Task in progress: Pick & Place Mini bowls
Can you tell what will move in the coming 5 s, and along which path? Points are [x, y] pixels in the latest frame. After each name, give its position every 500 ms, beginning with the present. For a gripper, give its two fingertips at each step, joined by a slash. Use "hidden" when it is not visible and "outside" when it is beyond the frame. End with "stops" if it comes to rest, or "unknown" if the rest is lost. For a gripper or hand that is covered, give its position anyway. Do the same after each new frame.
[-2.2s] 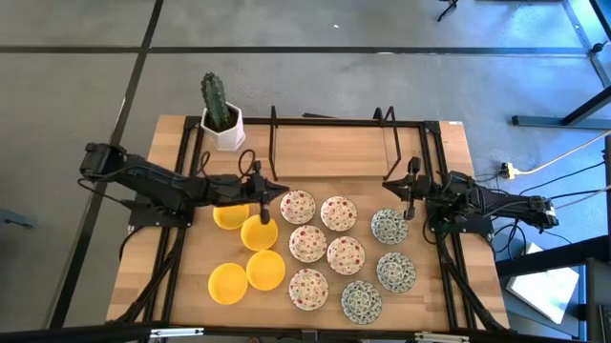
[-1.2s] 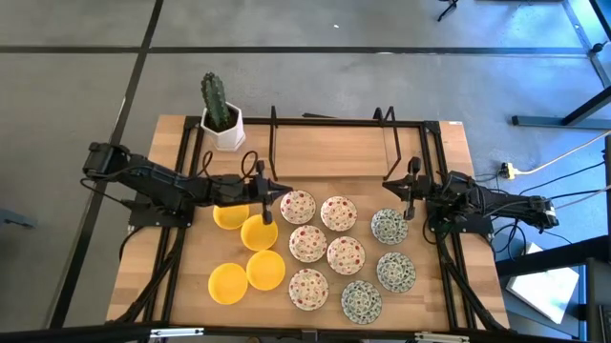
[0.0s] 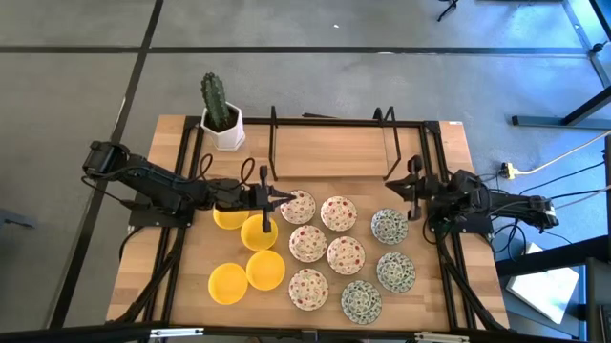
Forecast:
robot's left gripper: [297, 197]/[297, 197] [297, 194]/[297, 195] [296, 189]/[296, 190] [296, 189]/[296, 189] [297, 191]/[297, 191] [308, 196]/[308, 196] [305, 201]/[305, 202] [306, 191]/[307, 198] [307, 184]/[309, 196] [304, 187]/[305, 199] [298, 191]/[299, 203]
robot's right gripper: [385, 185]/[385, 184] [388, 175]/[389, 174] [377, 180]/[377, 178] [371, 183]/[371, 182] [369, 188]/[369, 187] stops

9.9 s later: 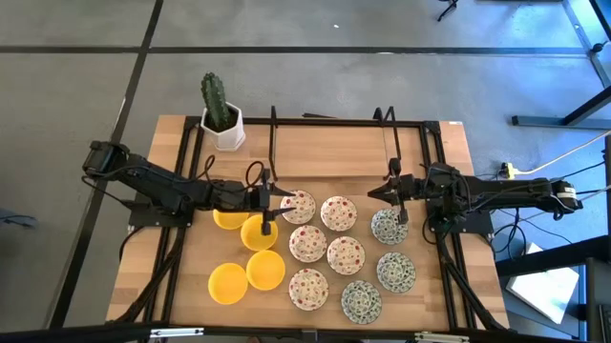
robot's left gripper: [296, 196]/[297, 207] [297, 195]/[297, 207] [297, 195]/[297, 207] [297, 195]/[297, 207] [297, 195]/[297, 207] [298, 197]/[298, 209] [299, 208]/[297, 220] [307, 202]/[306, 215] [321, 216]/[321, 229] [314, 217]/[315, 236] [312, 201]/[311, 220]

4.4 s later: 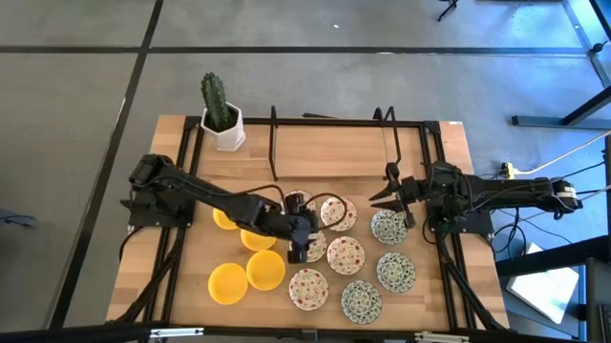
white mini bowl with red flowers: [298, 207] [298, 207] [298, 207] [298, 207] [298, 207] [298, 207] [298, 207] [298, 207] [299, 201] [307, 169] [308, 136]
robot's left gripper: [315, 221]/[316, 239] [312, 204]/[311, 223] [298, 195]/[297, 213] [305, 183]/[304, 201] [302, 185]/[301, 201] [301, 186]/[299, 201] [301, 187]/[299, 203] [298, 189]/[297, 200] [296, 195]/[296, 196] [309, 159]/[309, 160] [298, 110]/[298, 111]

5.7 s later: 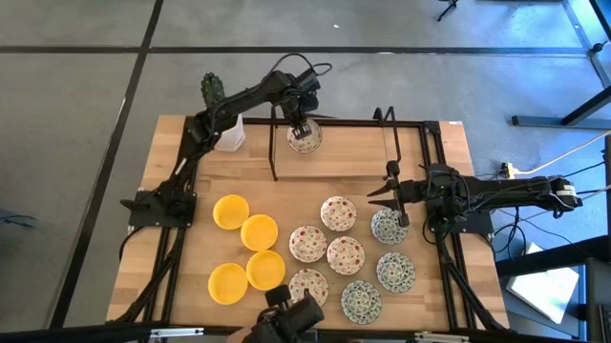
robot's left gripper: [300, 125]/[300, 125] [296, 127]/[296, 127] [293, 131]/[293, 131] [294, 132]/[294, 132] [293, 136]/[294, 136] [293, 137]/[295, 141] [288, 133]/[294, 141] [291, 126]/[295, 137] [274, 129]/[275, 135] [263, 151]/[263, 151] [264, 163]/[264, 163]

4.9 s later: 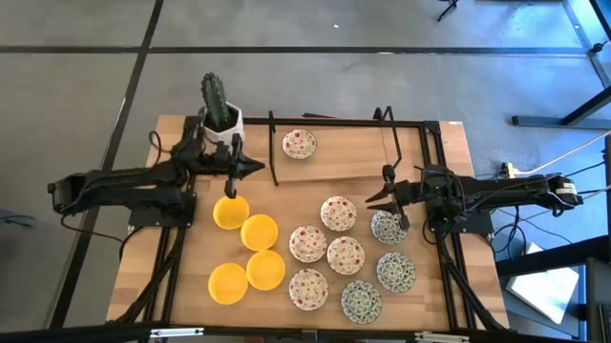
blue-green patterned mini bowl: [390, 226] [390, 226] [390, 226] [390, 226] [390, 226] [390, 226] [390, 226] [390, 226] [390, 224] [376, 214] [368, 201]
robot's right gripper: [367, 206]/[366, 201] [367, 199]/[366, 193] [366, 181]/[366, 175] [374, 193]/[375, 185] [386, 204]/[390, 189] [390, 213]/[393, 199] [386, 214]/[389, 201] [387, 216]/[392, 204] [390, 212]/[391, 210] [381, 203]/[381, 203] [367, 144]/[367, 144]

